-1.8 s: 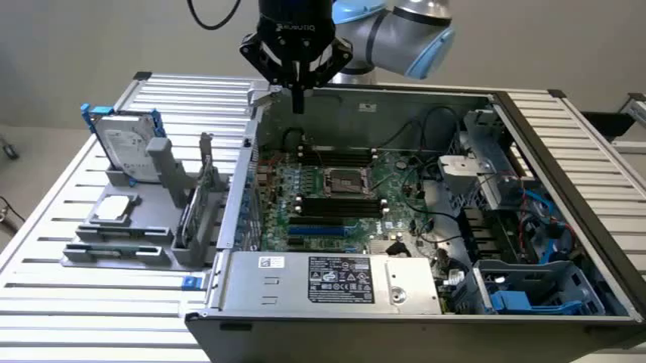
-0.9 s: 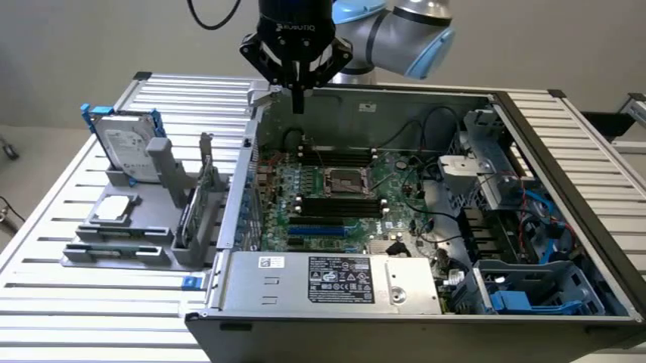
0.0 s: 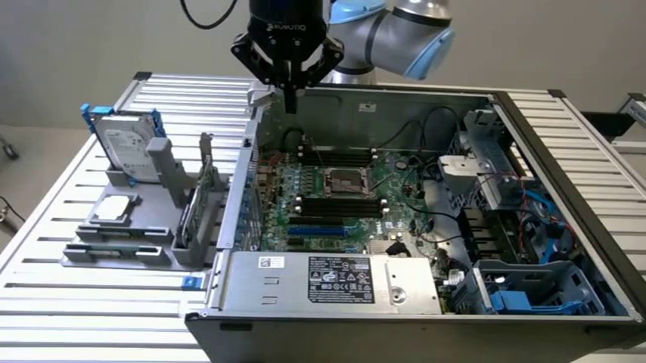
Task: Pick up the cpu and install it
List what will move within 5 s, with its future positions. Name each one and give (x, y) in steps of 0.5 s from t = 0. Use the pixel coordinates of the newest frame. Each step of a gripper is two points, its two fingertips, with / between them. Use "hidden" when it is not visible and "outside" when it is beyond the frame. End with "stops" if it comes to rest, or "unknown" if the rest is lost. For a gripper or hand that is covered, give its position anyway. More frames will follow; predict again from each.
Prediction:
gripper: (291, 112)/(291, 112) (274, 113)/(274, 113) (257, 115)/(257, 115) (240, 117)/(240, 117) (223, 118)/(223, 118) (207, 120)/(206, 120) (191, 120)/(190, 120) (174, 121)/(174, 121) (158, 122)/(158, 122) (142, 123)/(142, 123) (127, 124)/(127, 124)

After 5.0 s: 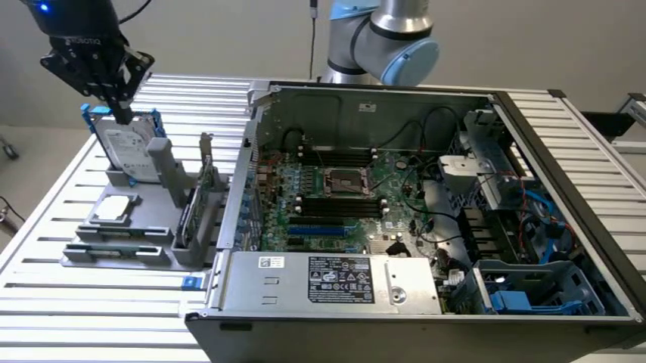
gripper: (127, 124)/(127, 124) (113, 126)/(113, 126) (99, 128)/(99, 128) (91, 129)/(91, 129) (91, 129)/(90, 129) (91, 129)/(90, 129) (91, 130)/(90, 129) (98, 130)/(82, 129) (104, 131)/(77, 130) (108, 136)/(74, 134) (109, 141)/(75, 140)

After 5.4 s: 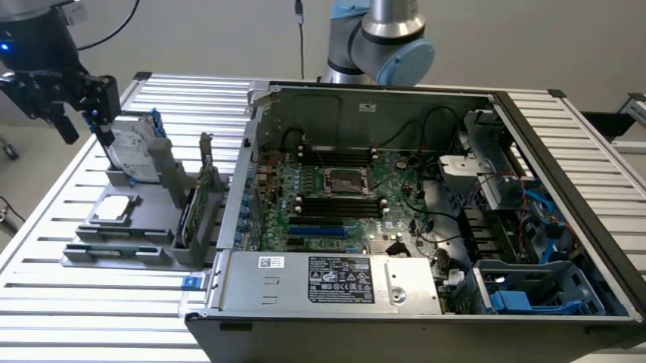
gripper: (110, 145)/(77, 144) (111, 150)/(78, 149) (112, 155)/(79, 154) (115, 159)/(78, 158) (117, 164)/(80, 162) (118, 168)/(82, 167) (120, 173)/(84, 171) (121, 178)/(85, 176) (121, 185)/(86, 183) (122, 191)/(87, 189) (124, 196)/(89, 194)

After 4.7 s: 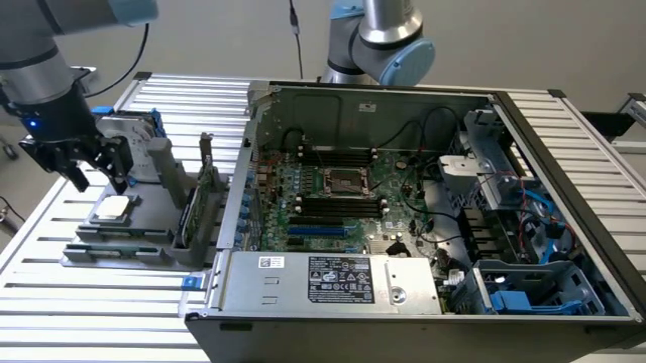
gripper: (123, 193)/(88, 191) (125, 197)/(90, 196) (127, 201)/(92, 199) (129, 203)/(95, 201) (131, 207)/(97, 205) stops

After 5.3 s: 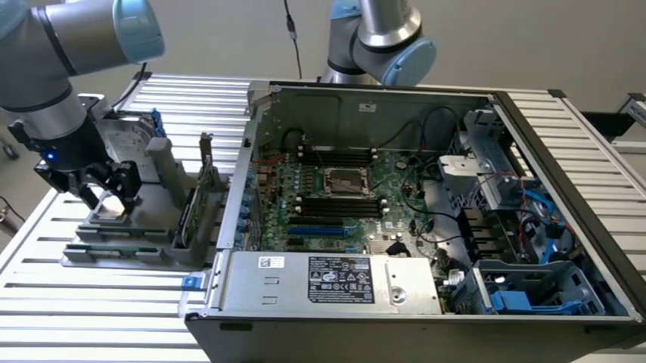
silver square CPU: (112, 207) (112, 207) (112, 207) (112, 207) (112, 206) (111, 205) (111, 203) (110, 202) (110, 201) (104, 192) (99, 184)
gripper: (131, 209)/(98, 208) (131, 209)/(98, 208) (130, 209)/(101, 209) (130, 209)/(101, 209) (130, 210)/(101, 209) (131, 209)/(102, 209) (130, 209)/(103, 209) (128, 207)/(101, 206) (126, 203)/(99, 202) (122, 196)/(94, 196) (116, 187)/(88, 187)

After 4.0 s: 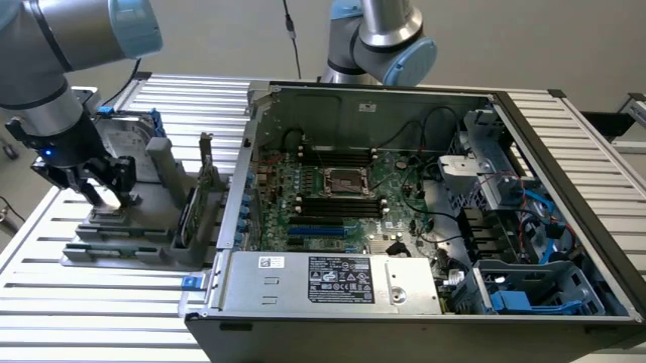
silver square CPU: (110, 201) (104, 192) (99, 184) (93, 175) (87, 165) (83, 154) (85, 144) (92, 137) (103, 131) (117, 127) (131, 123)
gripper: (126, 203)/(99, 202) (122, 196)/(94, 196) (116, 187)/(88, 187) (110, 178)/(81, 177) (105, 167)/(74, 167) (103, 156)/(71, 155) (105, 146)/(73, 145) (112, 138)/(80, 137) (123, 133)/(91, 132) (136, 128)/(104, 127) (152, 124)/(119, 123)

